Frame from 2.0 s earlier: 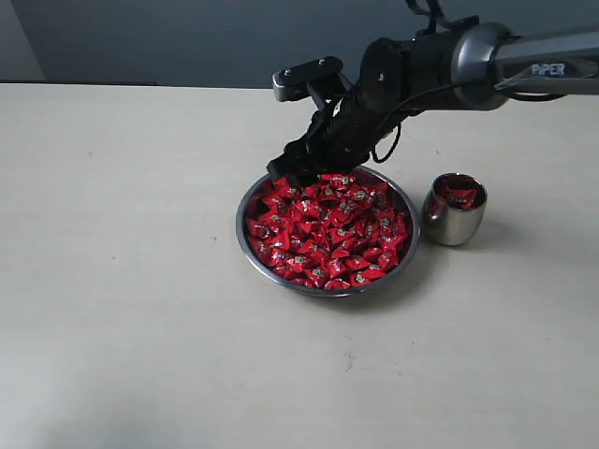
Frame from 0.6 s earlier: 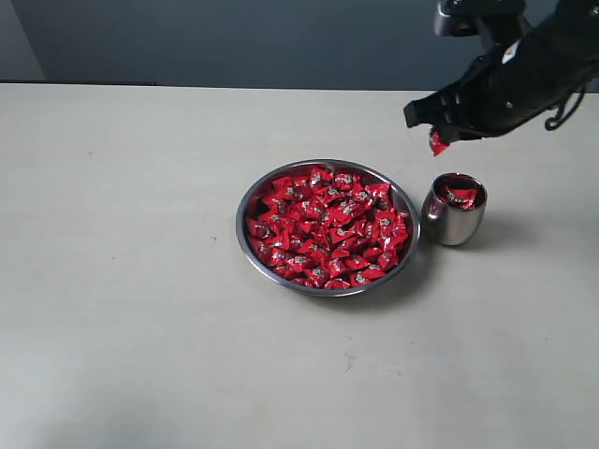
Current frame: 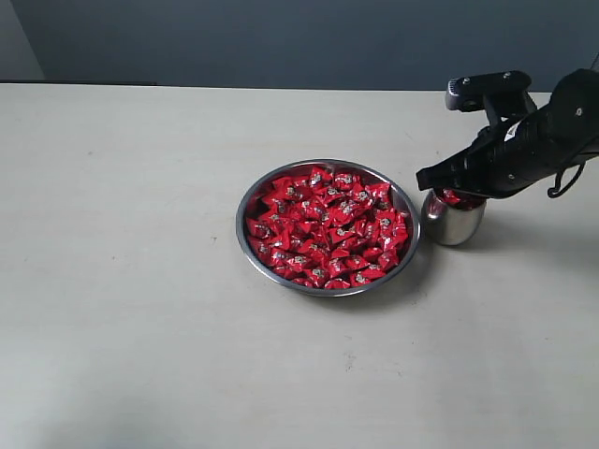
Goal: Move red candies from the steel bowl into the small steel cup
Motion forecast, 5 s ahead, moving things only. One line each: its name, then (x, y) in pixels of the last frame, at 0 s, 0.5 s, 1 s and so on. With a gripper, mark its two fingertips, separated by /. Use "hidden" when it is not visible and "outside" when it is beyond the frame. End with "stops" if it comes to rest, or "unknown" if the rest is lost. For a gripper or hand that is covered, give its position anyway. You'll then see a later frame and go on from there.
red wrapped candy: (302, 192) (302, 192) (302, 192) (302, 192) (305, 187) (324, 168) (399, 157) (466, 181) (458, 190) stops
robot's right gripper: (453, 188)/(454, 188) (442, 171)/(472, 166) (330, 169)/(358, 163) (267, 184)/(300, 175) (281, 194)/(286, 193) (291, 161)/(292, 161) (402, 128)/(403, 128) (466, 170)/(467, 170) (444, 176)/(476, 173) (361, 157)/(393, 151) (293, 202)/(325, 193)

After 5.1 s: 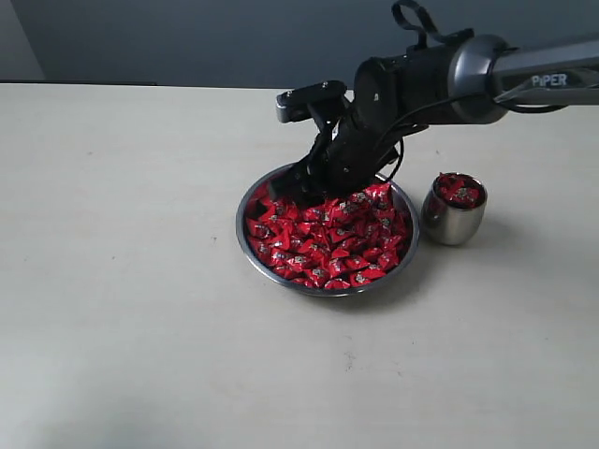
red wrapped candy: (313, 210) (319, 191) (324, 171) (425, 161) (454, 185) (458, 196) stops
robot's right gripper: (292, 207)/(322, 197) (304, 217)/(316, 213) (313, 174)/(326, 169) (403, 148)/(418, 145) (455, 178)/(469, 177) (442, 181)/(463, 180) (447, 156)/(480, 154) (502, 109)/(535, 106) outside outside outside

